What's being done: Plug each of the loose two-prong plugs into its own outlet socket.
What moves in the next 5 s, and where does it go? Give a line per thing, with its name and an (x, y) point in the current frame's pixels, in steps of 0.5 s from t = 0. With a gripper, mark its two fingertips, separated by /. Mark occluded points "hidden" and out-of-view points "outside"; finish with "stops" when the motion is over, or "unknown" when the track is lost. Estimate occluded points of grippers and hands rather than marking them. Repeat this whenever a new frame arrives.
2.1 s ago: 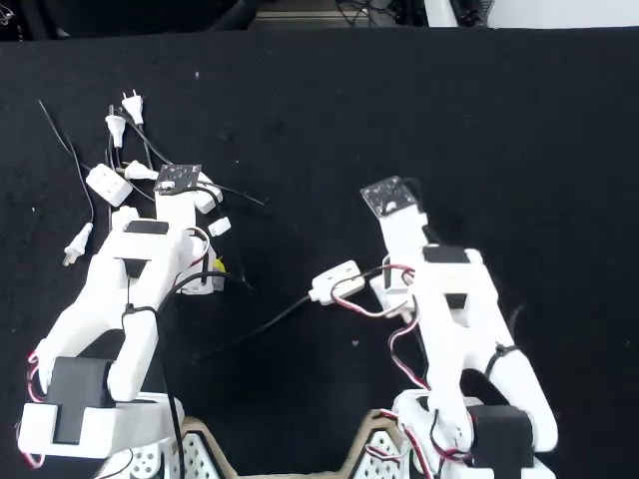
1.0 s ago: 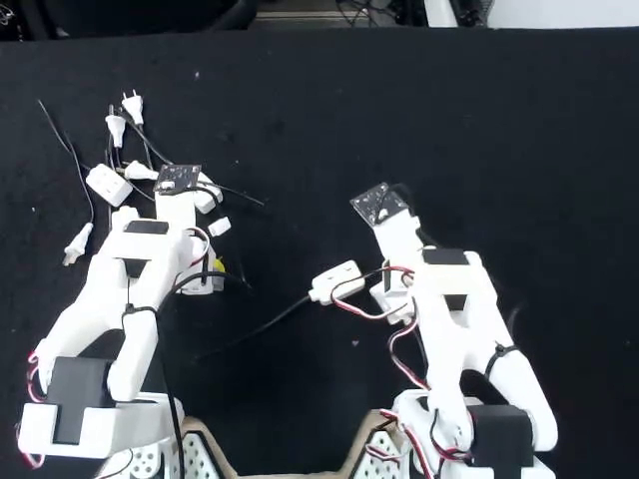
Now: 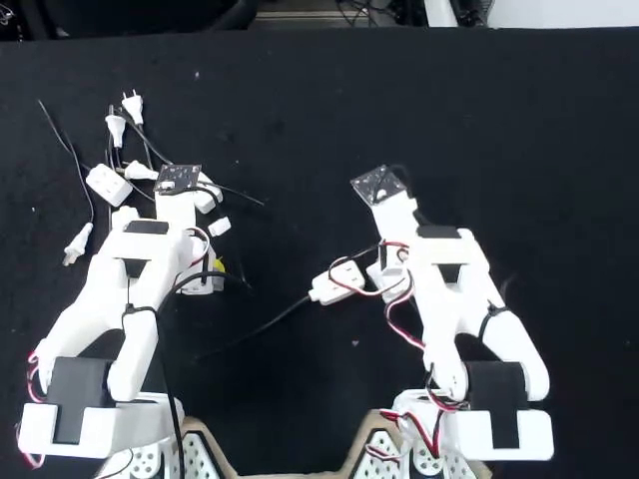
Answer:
white two-prong plug with black cord: hidden hidden hidden hidden (250, 279) (244, 290) (248, 303) (255, 300) (257, 297) stops
left gripper: (221, 265)/(186, 265) (221, 265)/(186, 265) (217, 263)/(181, 264) (200, 253)/(159, 257) (198, 240)/(150, 247) (218, 240)/(170, 244) (240, 246)/(193, 242) stops
right gripper: (395, 294)/(408, 287) (403, 284)/(417, 278) (390, 277)/(404, 271) (295, 284)/(309, 273) (246, 285)/(260, 272) (234, 295)/(248, 281) (237, 308)/(251, 293) (242, 302)/(256, 286) (243, 299)/(258, 283) stops

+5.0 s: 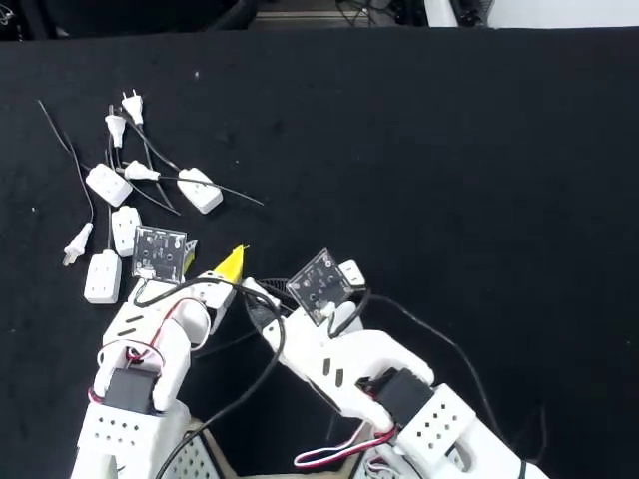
white two-prong plug with black cord: (260, 293) (301, 270) (329, 253) hidden hidden hidden hidden hidden (366, 282) (370, 282) (374, 281)
left gripper: (244, 245)/(197, 241) (241, 255)/(194, 250) (234, 262)/(187, 258) (234, 274)/(190, 270) (234, 292)/(195, 285) (234, 310)/(199, 300) (233, 319)/(202, 306) (230, 308)/(199, 295) (232, 290)/(197, 281) (234, 280)/(199, 275) (235, 277)/(199, 273)
right gripper: (246, 296)/(261, 280) (287, 271)/(305, 259) (333, 254)/(351, 246) (359, 258)/(377, 253) (361, 264)/(377, 259) (363, 271)/(377, 265) (363, 273)/(377, 267) (363, 274)/(377, 268) (362, 281)/(375, 275) (364, 284)/(377, 279) (367, 283)/(380, 278)

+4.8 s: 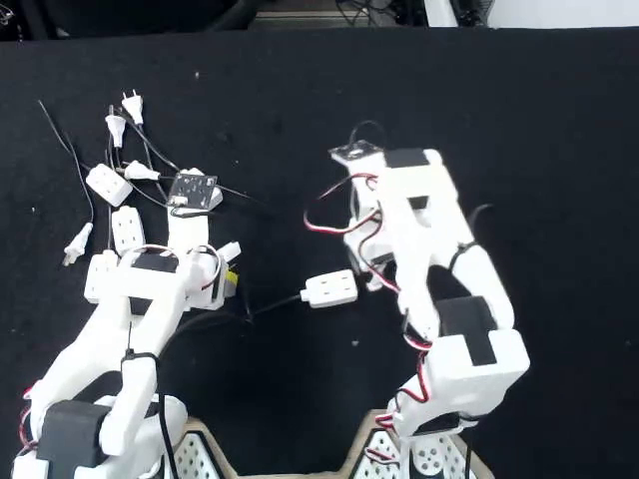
white outlet socket with black cord: (330, 289) (330, 289) (330, 289) (330, 289) (330, 289) (330, 289) (330, 284) (328, 274) stops
left gripper: (235, 277)/(199, 273) (235, 277)/(199, 273) (233, 277)/(197, 273) (225, 273)/(188, 271) (219, 270)/(182, 269) (219, 270)/(182, 269) (219, 270)/(182, 269) (219, 270)/(182, 269) (219, 270)/(182, 269) (228, 274)/(191, 272) (239, 278)/(203, 274)
right gripper: (367, 283)/(380, 278) (366, 282)/(380, 276) (361, 281)/(375, 275) (336, 286)/(350, 280) (328, 290)/(342, 283) (330, 294)/(344, 287) (335, 291)/(348, 284) (342, 281)/(356, 275) (345, 275)/(359, 269) (339, 272)/(353, 265) (332, 269)/(345, 263)

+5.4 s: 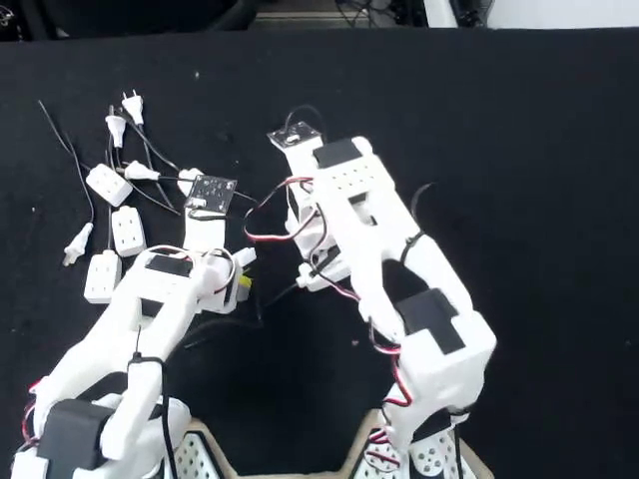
right gripper: (326, 267)/(338, 260) (326, 268)/(338, 261) (326, 269)/(338, 262) (328, 271)/(342, 264) (381, 273)/(396, 269) (413, 280)/(428, 277) (410, 289)/(424, 286) (408, 306)/(422, 301) (406, 324)/(420, 319) (405, 336)/(418, 329) (405, 336)/(418, 329)

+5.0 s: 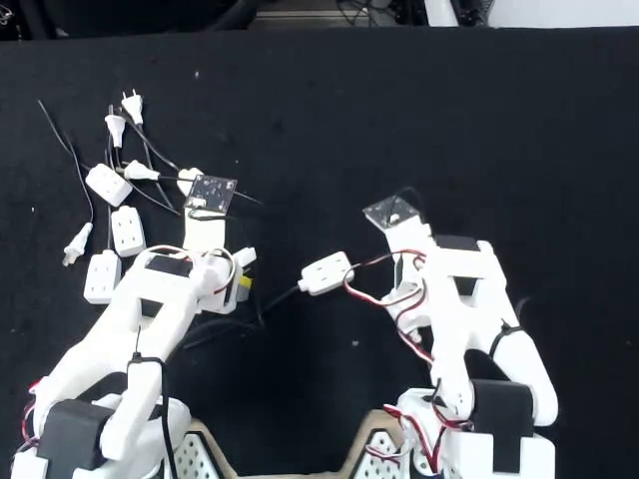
white two-prong plug with black cord: (411, 334) hidden hidden hidden (232, 280) (238, 283) (242, 285) (243, 285) (269, 275) (313, 258) (345, 255)
left gripper: (249, 281)/(213, 276) (220, 259)/(180, 261) (199, 242)/(157, 249) (212, 242)/(167, 246) (226, 242)/(178, 243) (229, 239)/(180, 243) (230, 238)/(181, 242) (230, 238)/(181, 242) (225, 238)/(177, 243) (218, 238)/(169, 243) (217, 240)/(168, 245)
right gripper: (405, 336)/(418, 329) (337, 309)/(351, 300) (277, 286)/(291, 276) (251, 286)/(265, 274) (225, 285)/(239, 272) (228, 287)/(241, 273) (229, 287)/(243, 273) (230, 287)/(244, 272) (256, 277)/(272, 264) (301, 261)/(318, 249) (340, 259)/(357, 251)

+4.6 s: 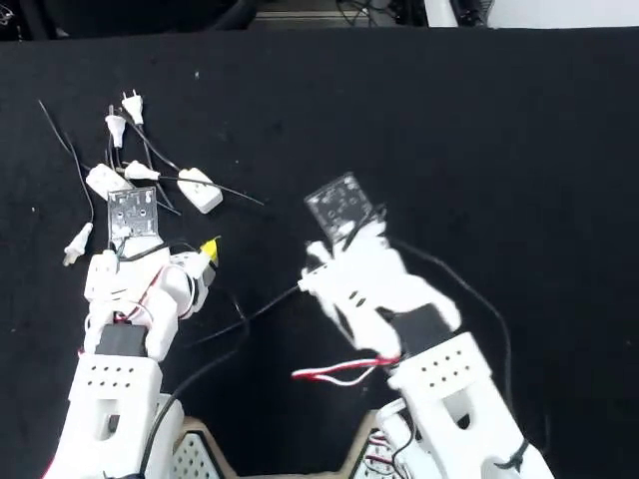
white two-prong plug with black cord: (321, 254) (345, 255) hidden hidden hidden (363, 263) (363, 265) (355, 253) (337, 263) stops
left gripper: (217, 238)/(168, 243) (217, 241)/(168, 246) (227, 248)/(180, 251) (244, 258)/(197, 256) (247, 260)/(200, 256) stops
right gripper: (310, 257)/(327, 246) (343, 260)/(360, 252) (353, 260)/(368, 253) (355, 258)/(370, 251) (355, 261)/(370, 254) (356, 264)/(370, 258) (356, 267)/(370, 261) (348, 256)/(362, 250) (330, 266)/(344, 259) stops

